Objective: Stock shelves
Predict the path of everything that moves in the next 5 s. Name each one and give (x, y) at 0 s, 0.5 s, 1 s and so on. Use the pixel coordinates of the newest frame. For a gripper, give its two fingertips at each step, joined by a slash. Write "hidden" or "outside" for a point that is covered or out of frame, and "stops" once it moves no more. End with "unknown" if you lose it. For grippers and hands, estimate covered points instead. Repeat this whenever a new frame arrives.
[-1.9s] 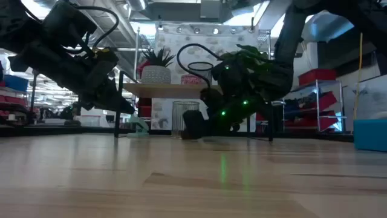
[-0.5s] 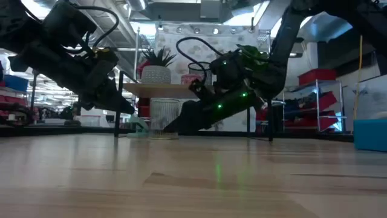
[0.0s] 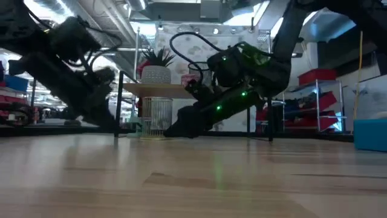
gold wire cup: (157, 118) (157, 118) (153, 118) (151, 117) (150, 115) (149, 113) (148, 111) (148, 116) (160, 117) stops
left gripper: (120, 132)/(118, 130) (132, 133)/(131, 130) (135, 131)/(138, 127) (136, 131)/(138, 127) (135, 131)/(137, 127) (134, 131)/(135, 127) (132, 131)/(134, 127) (116, 143)/(123, 137) (115, 138)/(119, 134) (117, 134)/(122, 131) (122, 132)/(126, 127)
right gripper: (163, 134)/(168, 133) (157, 125)/(162, 124) (152, 124)/(158, 123) (152, 124)/(158, 123) (150, 125)/(156, 124) (149, 126)/(155, 125) (148, 128)/(154, 127) (152, 142)/(157, 139) (164, 142)/(168, 139) (168, 142)/(172, 140) (171, 142)/(175, 139)

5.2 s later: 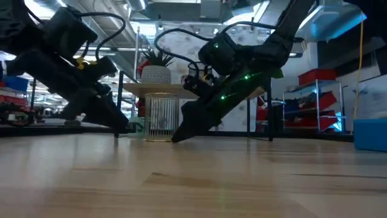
gold wire cup: (162, 117) (160, 117) (159, 117) (159, 117) (156, 116) (198, 109) (270, 101) (341, 93) (378, 102) (385, 112) (386, 114)
left gripper: (125, 131)/(129, 125) (131, 125)/(135, 120) (138, 119)/(141, 114) (141, 117)/(143, 113) (137, 118)/(140, 113) (130, 123)/(133, 119) (124, 130)/(127, 125) (117, 136)/(120, 132) (112, 133)/(115, 129) (110, 128)/(114, 124) (105, 124)/(109, 119)
right gripper: (172, 141)/(175, 139) (166, 131)/(171, 129) (161, 121)/(167, 120) (156, 118)/(162, 117) (151, 116)/(158, 115) (193, 111)/(201, 111) (267, 106)/(277, 105) (341, 101)/(353, 99) (378, 108)/(385, 107) outside outside

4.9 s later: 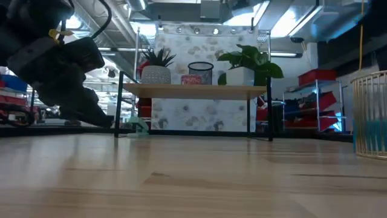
left gripper: (109, 128)/(113, 123) (84, 103)/(87, 100) (72, 109)/(76, 105) (73, 125)/(77, 121) (87, 127)/(91, 124) (77, 122)/(99, 118) (69, 119)/(108, 118) (86, 116)/(112, 117) (107, 112)/(114, 112) (119, 113)/(122, 112) (121, 121)/(123, 119)
right gripper: outside outside outside (117, 108)/(175, 113) (124, 124)/(172, 128) (125, 129)/(170, 133) stops

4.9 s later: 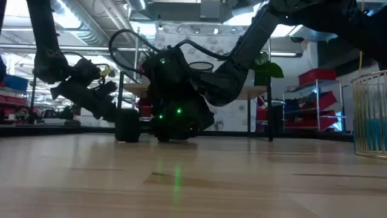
left gripper: (121, 121)/(123, 119) (121, 121)/(123, 119) (122, 121)/(125, 119) (124, 121)/(126, 119) (124, 122)/(126, 120) (123, 123)/(125, 120) (121, 124)/(124, 121) (120, 124)/(123, 122) (118, 125)/(121, 123) (114, 130)/(119, 126) (108, 121)/(114, 117)
right gripper: (125, 130)/(169, 133) (125, 130)/(169, 133) (125, 130)/(168, 133) (126, 130)/(167, 132) (126, 130)/(165, 132) (126, 130)/(160, 132) (126, 130)/(155, 132) (127, 130)/(150, 132) (130, 131)/(146, 133) (130, 134)/(143, 135) (151, 133)/(167, 134)

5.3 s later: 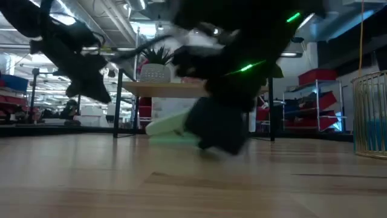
mint green stapler: (178, 128) (127, 62) (27, 56) (19, 87) (11, 118) (8, 124) stops
left gripper: (108, 104)/(111, 100) (104, 35)/(71, 59) outside outside (109, 121)/(100, 119) (102, 78)/(82, 89) (94, 24)/(59, 51) (89, 30)/(54, 55) (88, 33)/(53, 55) (88, 35)/(52, 55) (88, 36)/(52, 54)
right gripper: (186, 128)/(203, 130) (144, 93)/(156, 85) (41, 78)/(57, 74) (22, 98)/(44, 95) (4, 119)/(30, 117) (44, 96)/(66, 90) (100, 62)/(115, 51) outside outside (148, 21)/(172, 30) (154, 46)/(179, 46)

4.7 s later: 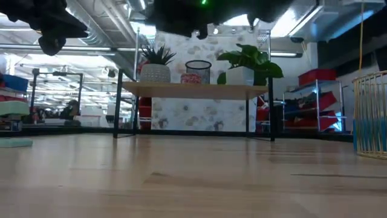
tub of pink paper clips: (191, 79) (191, 79) (191, 79) (191, 79) (191, 79) (191, 79) (191, 79) (185, 72) (172, 55) (164, 30) (106, 111)
right gripper: (148, 21)/(172, 30) (171, 61)/(194, 58) (183, 75)/(207, 75) (184, 80)/(209, 83) (179, 78)/(204, 83) (177, 79)/(201, 83) (179, 81)/(201, 83) (173, 74)/(194, 76) (160, 55)/(180, 60) (162, 22)/(180, 49) (93, 111)/(121, 116)

